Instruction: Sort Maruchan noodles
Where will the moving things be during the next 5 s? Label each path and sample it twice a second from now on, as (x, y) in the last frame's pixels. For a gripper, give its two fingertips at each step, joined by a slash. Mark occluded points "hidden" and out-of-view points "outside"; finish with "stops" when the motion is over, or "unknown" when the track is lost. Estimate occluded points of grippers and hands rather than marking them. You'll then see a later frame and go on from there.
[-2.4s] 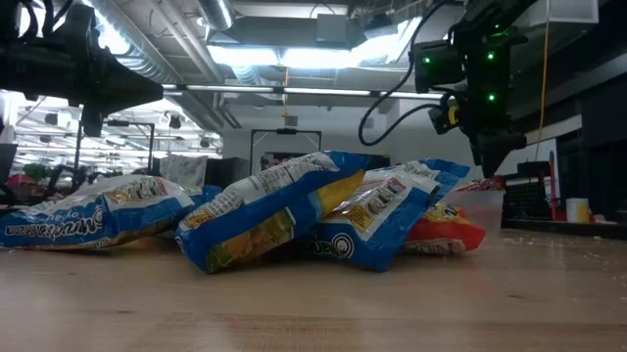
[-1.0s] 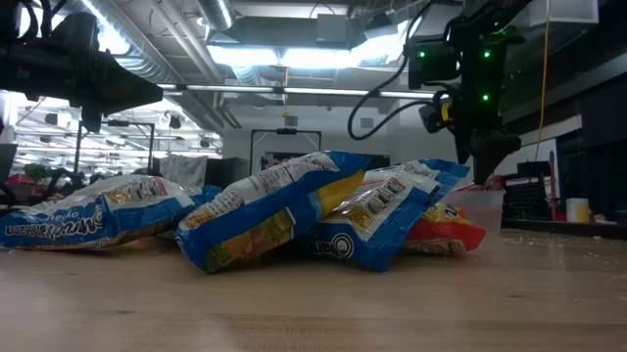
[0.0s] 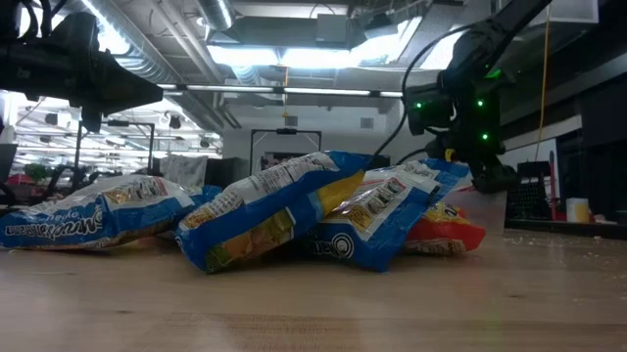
red noodle packet: (469, 193) (469, 191) (466, 185) (450, 158) (440, 130) (449, 127) (457, 124) (450, 133) (444, 141) (434, 140) (426, 126)
robot's right gripper: (488, 202)/(477, 177) (483, 194)/(481, 186) (476, 182)/(475, 176) (463, 154)/(462, 149) (463, 128)/(460, 124) (484, 129)/(476, 124) (474, 124)/(475, 119) (467, 143)/(471, 140) (446, 130)/(450, 127) (450, 140)/(454, 137) (430, 121)/(429, 117)

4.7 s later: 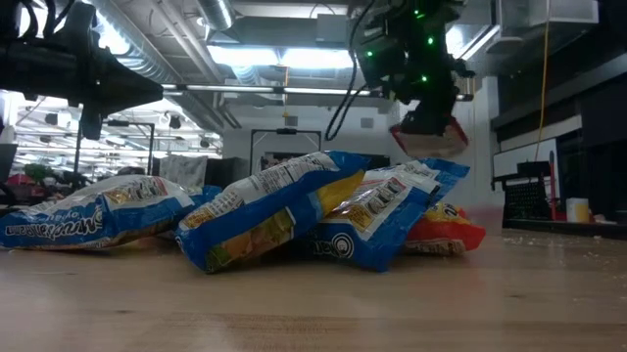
red noodle packet: (429, 137) (424, 118) (470, 147) (469, 161) (464, 167) (461, 173) (464, 191) stops
robot's right gripper: (438, 131)/(440, 126) (442, 109)/(441, 105) (492, 137)/(486, 133) (484, 152)/(477, 148) (473, 157)/(467, 153) (479, 163)/(464, 156) (486, 156)/(464, 142) (515, 157)/(507, 148) (505, 175)/(503, 171) (470, 170)/(469, 167) (507, 172)/(507, 170)

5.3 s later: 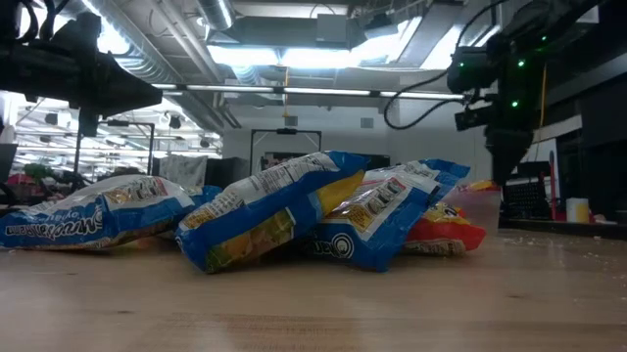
red noodle packet: (464, 191) (445, 196) stops
translucent plastic container: (460, 211) (447, 211) stops
robot's right gripper: (494, 187)/(494, 184) (490, 185)/(490, 182) (420, 139)/(423, 146) (382, 187)/(380, 193) (375, 214)/(367, 212) (369, 229)/(358, 225) (357, 230)/(354, 224) (364, 232)/(364, 231) (361, 205)/(361, 205) (371, 155)/(371, 155) (393, 121)/(393, 121)

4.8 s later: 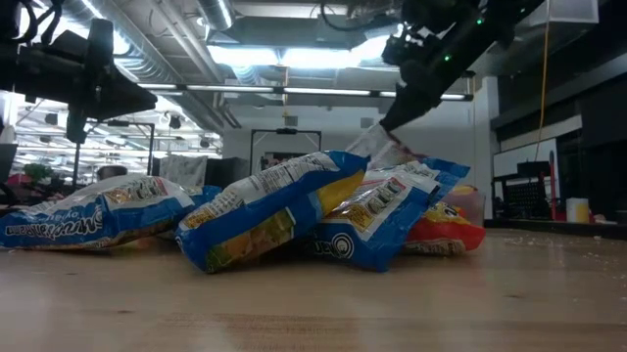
red noodle packet: (378, 158) hidden hidden hidden hidden hidden (402, 188) (408, 174) (421, 160) (442, 170) (449, 175)
robot's right gripper: (380, 133)/(380, 133) (412, 102)/(412, 102) (408, 162)/(406, 162) (415, 224)/(412, 213) (411, 233)/(411, 231) (412, 217)/(412, 217) (419, 172)/(419, 172) (419, 152)/(419, 152) (440, 139)/(440, 139) (469, 161)/(469, 161) (483, 165)/(483, 165)

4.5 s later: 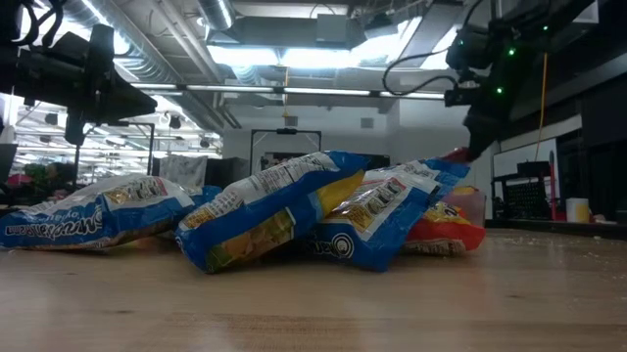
red noodle packet: (442, 170) (449, 175) (459, 179) stops
robot's left gripper: (154, 107)/(156, 103) (154, 107)/(156, 103) (154, 107)/(156, 103) (154, 107)/(156, 103) (154, 107)/(156, 103) (154, 107)/(156, 103) (154, 107)/(156, 104) (155, 106)/(156, 102) (154, 93)/(155, 88) (150, 56)/(151, 52) (150, 61)/(151, 57)
robot's right gripper: (469, 161)/(469, 161) (483, 165)/(483, 165) (489, 162)/(490, 156) (408, 137)/(413, 136) (404, 172)/(407, 170) (417, 173)/(419, 174) (425, 157)/(427, 161) (353, 109)/(351, 115) (259, 107)/(266, 121) (207, 151)/(223, 169) (202, 197)/(222, 215)

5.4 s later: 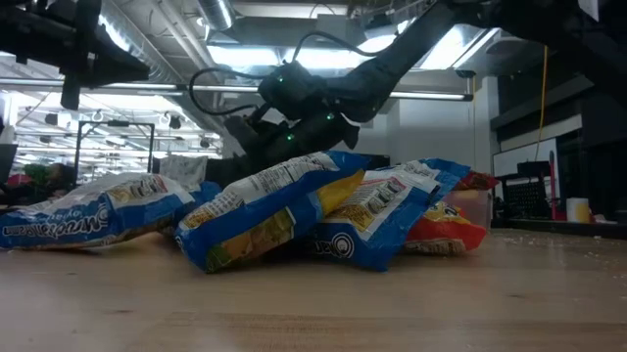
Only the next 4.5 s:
orange noodle packet: (181, 214) (180, 182) (196, 123) (190, 154) (185, 167) (181, 177) (187, 188) hidden hidden hidden
blue noodle packet: (104, 210) (86, 216) stops
robot's right gripper: (213, 209)/(214, 211) (187, 152)/(187, 153) (204, 99)/(204, 99) (193, 128)/(193, 128) (191, 148)/(191, 148) (186, 150)/(186, 150) (186, 157)/(188, 158) (194, 145)/(202, 149) (325, 126)/(326, 138) (415, 167)/(416, 181)

